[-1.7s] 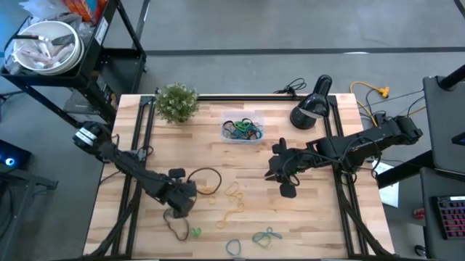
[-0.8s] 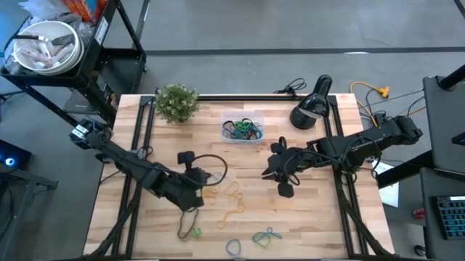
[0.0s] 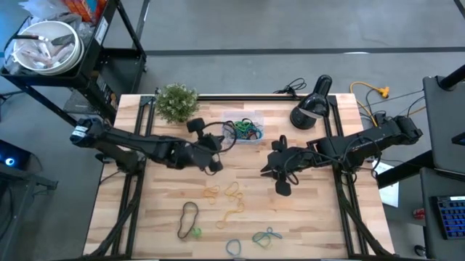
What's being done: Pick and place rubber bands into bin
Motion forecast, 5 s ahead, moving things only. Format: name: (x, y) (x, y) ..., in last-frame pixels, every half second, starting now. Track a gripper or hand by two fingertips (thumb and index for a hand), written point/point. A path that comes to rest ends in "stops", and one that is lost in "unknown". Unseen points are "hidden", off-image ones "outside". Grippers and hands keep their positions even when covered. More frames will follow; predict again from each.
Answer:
thin gray rubber band: (225, 142) (235, 133) (242, 128) stops
robot's left gripper: (223, 136)/(223, 136) (223, 121)/(223, 121) (234, 114)/(234, 114) (237, 113)/(237, 113) (240, 114)/(240, 114) (239, 113)/(240, 118) (222, 138)/(223, 143) (203, 173)/(202, 178) (192, 201)/(191, 205) stops

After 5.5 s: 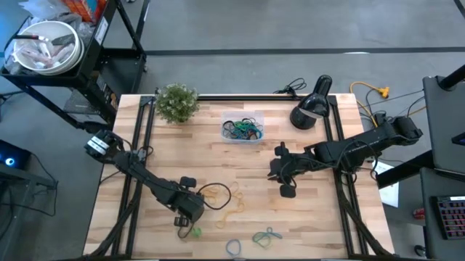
black rubber band: (188, 220) (188, 218) hidden (206, 162) (216, 143) (226, 123) (234, 122) hidden hidden hidden (235, 125)
robot's left gripper: (192, 203)/(191, 207) (194, 199)/(194, 199) (200, 184)/(200, 184) (205, 157)/(205, 157) (220, 128)/(220, 128) (224, 105)/(224, 105) (233, 101)/(233, 101) (242, 112)/(242, 112) (240, 117)/(240, 118) (237, 117)/(239, 123) (230, 124)/(232, 132)
robot's right gripper: (268, 179)/(268, 176) (268, 179)/(268, 176) (268, 179)/(268, 176) (267, 179)/(267, 176) (265, 178)/(265, 175) (264, 175)/(264, 173) (264, 175)/(264, 173) (264, 175)/(264, 173) (264, 175)/(264, 173) (264, 175)/(264, 173) (274, 202)/(273, 200)

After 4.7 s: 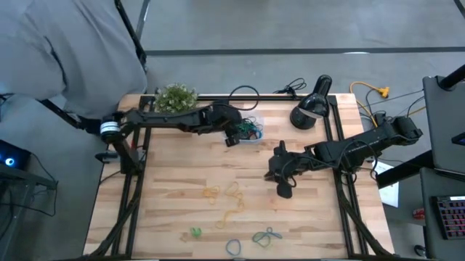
teal rubber band: (267, 234) (267, 234) (267, 234) (267, 234) (267, 234) (267, 234) (266, 233) (264, 228) (263, 225) hidden (244, 172)
robot's left gripper: (237, 118)/(239, 125) (226, 127)/(228, 136) (215, 141)/(215, 150) (214, 144)/(213, 153) (214, 146)/(213, 155) (214, 146)/(213, 155) (214, 146)/(213, 155) (214, 146)/(213, 155) (215, 146)/(215, 155) (215, 148)/(214, 157) (212, 155)/(211, 164)
robot's right gripper: (265, 179)/(265, 177) (278, 212)/(277, 210) (280, 236)/(279, 234) (280, 236)/(280, 233) (280, 237)/(280, 232) (278, 238)/(279, 233) (280, 234)/(280, 234) (279, 222)/(280, 222) (271, 211)/(271, 211) (264, 198)/(264, 198) (255, 170)/(255, 170)

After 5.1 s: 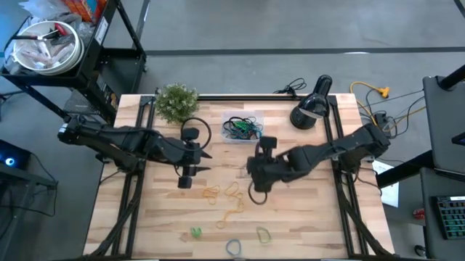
teal rubber band: (244, 172) (244, 136) hidden hidden hidden (248, 130) stops
human hand: outside (73, 213)/(78, 221) (53, 136)/(70, 153) outside outside outside outside outside outside outside outside
robot's left gripper: (211, 158)/(210, 167) (208, 160)/(207, 169) (201, 160)/(202, 168) (196, 159)/(198, 167) (198, 160)/(199, 167) (198, 159)/(200, 166) (198, 159)/(200, 166) (198, 159)/(200, 167) (199, 162)/(201, 169) (204, 169)/(205, 176) (206, 173)/(207, 180)
robot's right gripper: (253, 161)/(253, 161) (251, 134)/(251, 134) (246, 109)/(246, 109) (243, 107)/(243, 107) (247, 111)/(247, 111) (246, 111)/(246, 111) (243, 117)/(244, 114) (244, 122)/(245, 118) (239, 131)/(240, 128) (253, 153)/(252, 150) (267, 174)/(267, 171)

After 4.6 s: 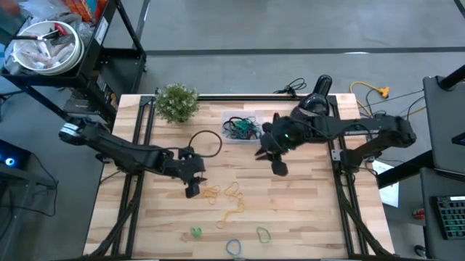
yellow rubber band: (211, 194) (211, 194) (211, 194) (211, 194) (211, 194) (211, 194) (212, 192) (213, 191) hidden (231, 130) (234, 129)
robot's left gripper: (205, 171)/(206, 178) (206, 173)/(207, 180) (205, 174)/(207, 181) (205, 183)/(206, 190) (205, 185)/(205, 192) (206, 185)/(206, 192) (206, 188)/(206, 189) (216, 185)/(216, 185) (225, 168)/(225, 168) (228, 141)/(228, 141) (235, 119)/(235, 119)
robot's right gripper: (256, 159)/(255, 156) (268, 174)/(268, 171) (276, 175)/(275, 173) (275, 176)/(275, 173) (275, 175)/(275, 172) (275, 175)/(274, 172) (274, 173)/(274, 171) (274, 173)/(274, 171) (274, 172)/(274, 170) stops

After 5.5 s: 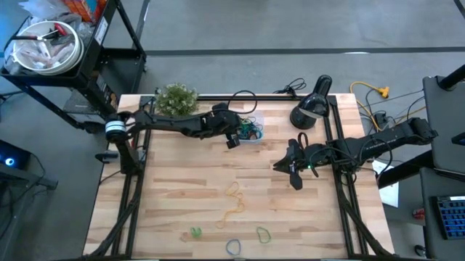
robot's left gripper: (238, 123)/(238, 123) (236, 123)/(237, 124) (235, 120)/(237, 125) (225, 139)/(225, 146) (210, 150)/(210, 157) (199, 158)/(199, 165) (197, 162)/(196, 168) stops
robot's right gripper: (273, 168)/(273, 166) (273, 168)/(273, 166) (274, 170)/(274, 168) (271, 195)/(271, 192) (262, 221)/(261, 219) (259, 221)/(259, 219) (261, 226)/(261, 223) (260, 228)/(259, 225) (261, 228)/(261, 226) (260, 225)/(260, 225) (252, 219)/(252, 219)

